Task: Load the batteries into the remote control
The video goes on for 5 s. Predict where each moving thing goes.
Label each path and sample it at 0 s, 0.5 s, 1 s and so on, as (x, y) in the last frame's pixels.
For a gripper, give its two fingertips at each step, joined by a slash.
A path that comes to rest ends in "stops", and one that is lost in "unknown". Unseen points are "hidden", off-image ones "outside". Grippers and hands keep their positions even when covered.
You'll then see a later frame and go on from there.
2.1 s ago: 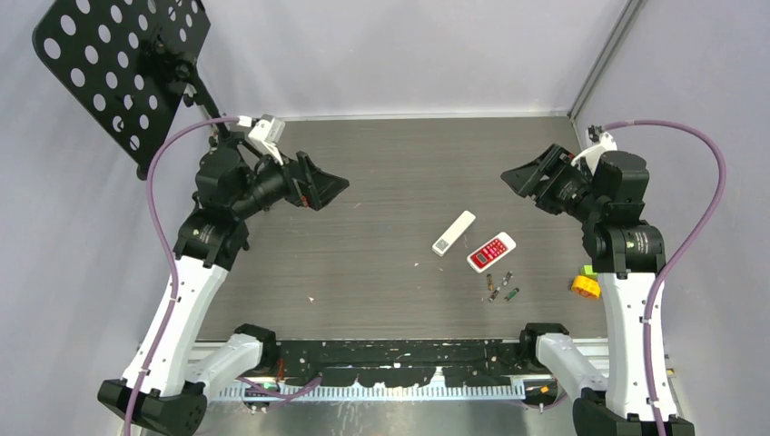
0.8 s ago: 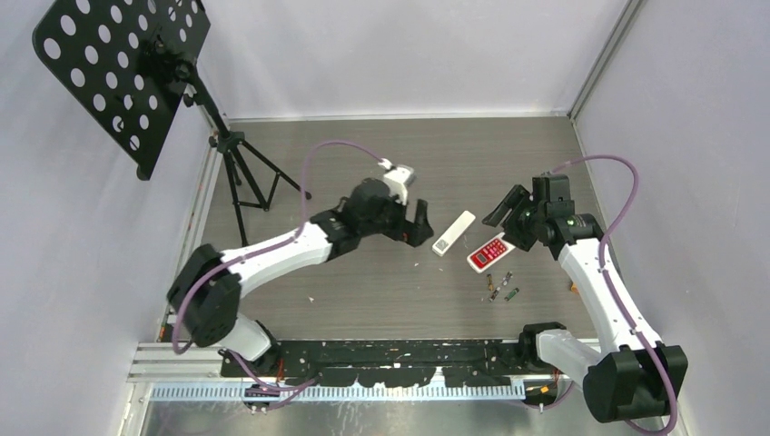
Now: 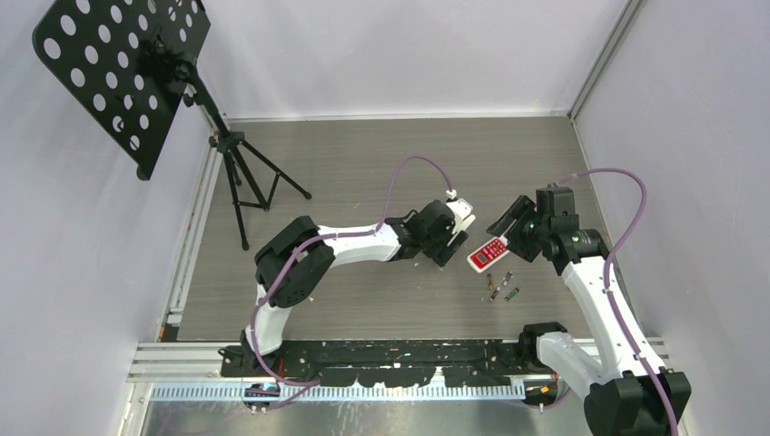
white remote control: (454, 232) (454, 233) (455, 234) (443, 210) (442, 218) (440, 218) (439, 222) (442, 211) (450, 191) (456, 171) (456, 160)
white battery cover: (464, 220) (465, 221) (467, 223) (458, 200) (461, 210) (461, 211) (461, 216) hidden hidden hidden hidden
robot's left gripper: (432, 237)/(450, 254) (438, 238)/(449, 250) (437, 239)/(446, 248) (422, 211)/(429, 223) (414, 220)/(420, 234) (412, 222)/(416, 238) (413, 224)/(416, 240) (406, 207)/(419, 243) (386, 180)/(418, 197) (382, 166)/(407, 158) (419, 170)/(432, 160)
robot's right gripper: (490, 230)/(508, 245) (491, 230)/(509, 245) (492, 228)/(509, 244) (472, 215)/(490, 234) (462, 197)/(473, 216) (458, 201)/(464, 213) (450, 207)/(451, 213) (449, 205)/(450, 209) (460, 181)/(461, 185) (475, 163)/(476, 166) (469, 152)/(468, 156)

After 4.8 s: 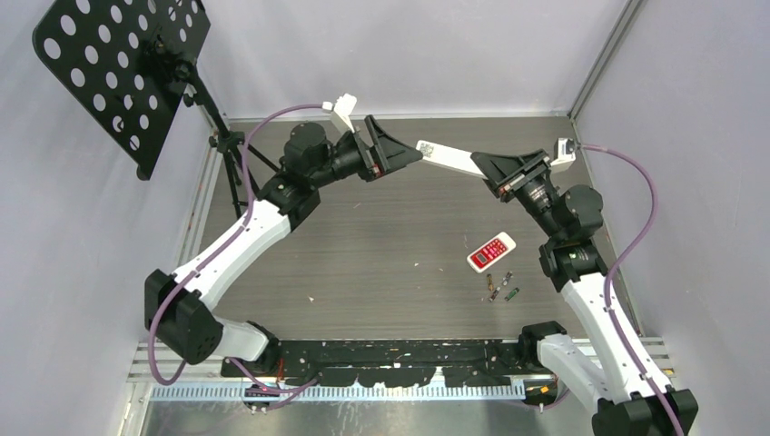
white remote control: (457, 160) (453, 158) (450, 165) (442, 174) (439, 172) (434, 173) (427, 177) (413, 185) (390, 211) (389, 211) (396, 222)
white battery cover: hidden hidden hidden (460, 188) (459, 185) (453, 185) (450, 189) (448, 198) (444, 227) (423, 260) (422, 261)
robot's left gripper: (406, 163)/(422, 154) (432, 169)/(441, 160) (439, 160)/(443, 154) (437, 169)/(440, 166) (435, 168)/(437, 165) (432, 167)/(434, 164) (419, 167)/(422, 165) (412, 178)/(416, 176) (391, 205)/(396, 206) (388, 204)/(394, 206) (395, 215)/(400, 217)
robot's right gripper: (474, 154)/(474, 157) (465, 152)/(463, 156) (462, 157)/(460, 161) (452, 166)/(450, 179) (447, 177)/(446, 179) (447, 176)/(446, 181) (447, 181)/(449, 194) (446, 193)/(446, 195) (442, 223)/(443, 223) (423, 254)/(431, 260) (423, 238)/(442, 244)

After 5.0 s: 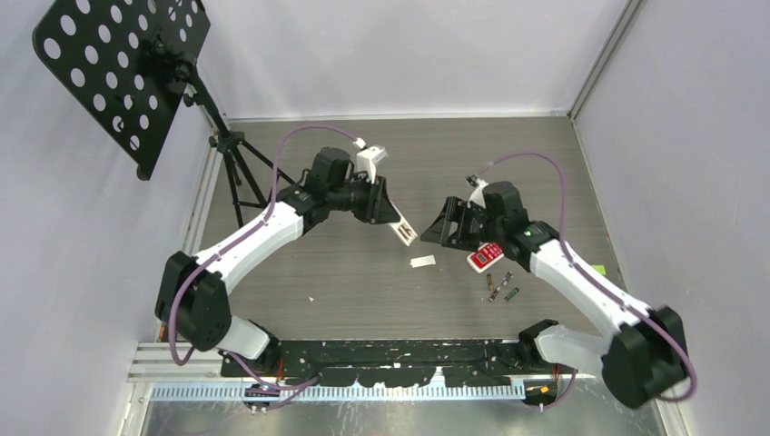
white remote control: (396, 222) (406, 240) (410, 237) (411, 223) (393, 218) stops
robot's left gripper: (395, 215)/(400, 217) (410, 237)/(411, 242) (415, 231)/(416, 243) (425, 208)/(426, 211) (399, 203)/(404, 205) (393, 209)/(399, 211) stops
robot's right gripper: (422, 238)/(442, 243) (408, 253)/(418, 243) (408, 262)/(409, 258) (403, 242)/(404, 238) (438, 225)/(457, 231) (492, 268)/(501, 273) (505, 274)/(515, 283) (503, 276)/(513, 284) (513, 283)/(520, 290) stops

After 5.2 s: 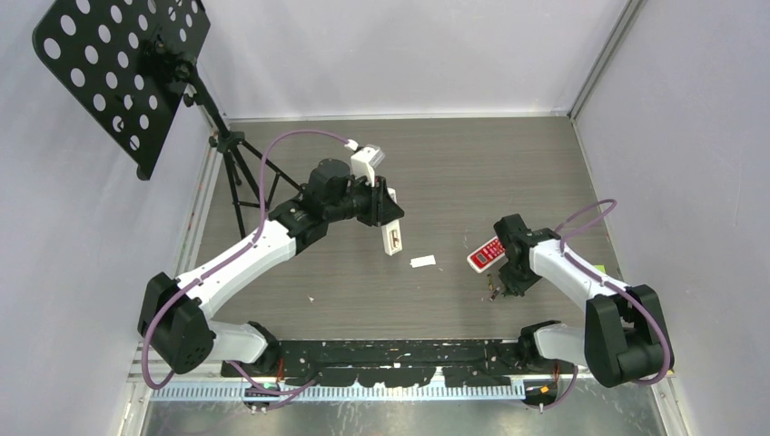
white remote control: (391, 222) (391, 220) (404, 226) (412, 222) (404, 212) (401, 207) (401, 207) (401, 206) (401, 206) (399, 205) (398, 200)
green battery: (509, 293) (509, 280) (486, 222) (438, 217) (410, 224) (403, 224) (403, 225) (404, 224) (404, 224) (403, 223) (403, 218)
robot's left gripper: (397, 209)/(403, 212) (398, 209)/(404, 211) (414, 214)/(418, 217) (425, 213)/(429, 213) (410, 200)/(412, 198) (410, 196)/(412, 194) (410, 195)/(412, 193) (410, 194)/(412, 192) (410, 194)/(412, 192) (410, 193)/(411, 191) (407, 187)/(408, 186)
robot's right gripper: (510, 288)/(514, 292) (514, 277)/(516, 280) (493, 215)/(494, 217) (428, 210)/(430, 210) (407, 218)/(409, 217) (403, 218)/(406, 217) (399, 221)/(407, 218) (403, 222)/(409, 220) (402, 222)/(408, 220) (401, 219)/(411, 216) (417, 211)/(434, 212)

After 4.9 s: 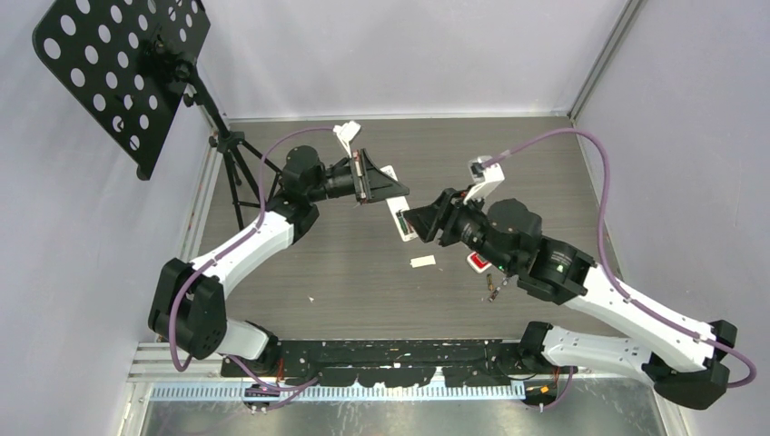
white remote control: (398, 204) (398, 192) (397, 189) (396, 190) (394, 190) (392, 192) (387, 198) (382, 204) (381, 212) (386, 223) (387, 225)
green battery: (402, 222) (405, 211) hidden hidden hidden (401, 210) (394, 216) (388, 222) (385, 230) (389, 242) (391, 245)
robot's left gripper: (407, 190)/(408, 189) (405, 175)/(406, 173) (404, 174)/(404, 172) (403, 172)/(403, 171) (402, 172)/(401, 170) (401, 175)/(401, 175) (400, 177)/(400, 176) (392, 184)/(394, 184) (383, 200)/(386, 201) (393, 209)/(396, 211) (397, 212)/(399, 214)
robot's right gripper: (406, 212)/(422, 209) (406, 214)/(422, 224) (387, 200)/(399, 214) (390, 196)/(398, 208) (392, 196)/(397, 206) (405, 204)/(413, 211) (401, 210)/(408, 213) (411, 215)/(430, 221) (450, 223)/(463, 229) (481, 261)/(499, 268) (487, 273)/(495, 277)

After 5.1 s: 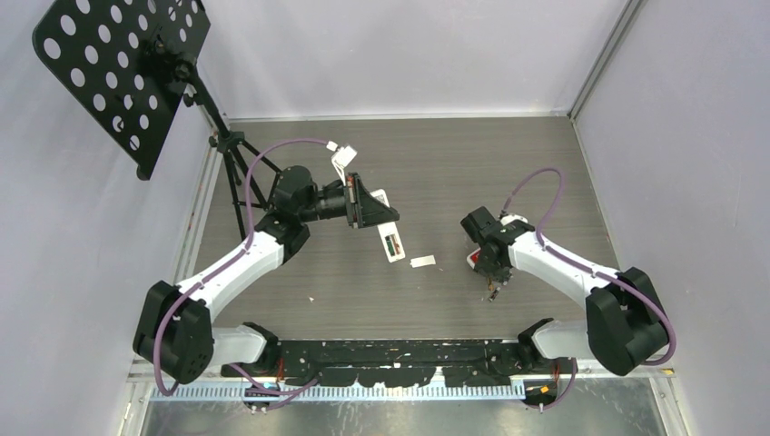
white remote control: (387, 225) (392, 224) (398, 224) (403, 224) (404, 226) stops
green battery: (391, 246) (395, 244) (400, 242) (406, 242) stops
copper and black battery: (490, 282) (472, 270) (451, 256) (428, 246) (417, 248) stops
robot's left gripper: (397, 212)/(399, 215) (397, 212)/(399, 214) (400, 212)/(403, 213) (410, 216)/(413, 215) (413, 220)/(415, 218) (415, 216)/(417, 214) (415, 216)/(417, 214) (415, 215)/(417, 213) (414, 216)/(417, 214) (414, 218)/(416, 216) (417, 209)/(419, 205)
robot's right gripper: (487, 274)/(495, 277) (487, 279)/(491, 281) (477, 268)/(478, 269) (426, 241)/(427, 241) (412, 243)/(413, 243) (411, 245)/(413, 245) (410, 241)/(416, 240) (415, 239)/(418, 239) (419, 240)/(422, 239) (418, 237)/(426, 237) (425, 220)/(444, 225)

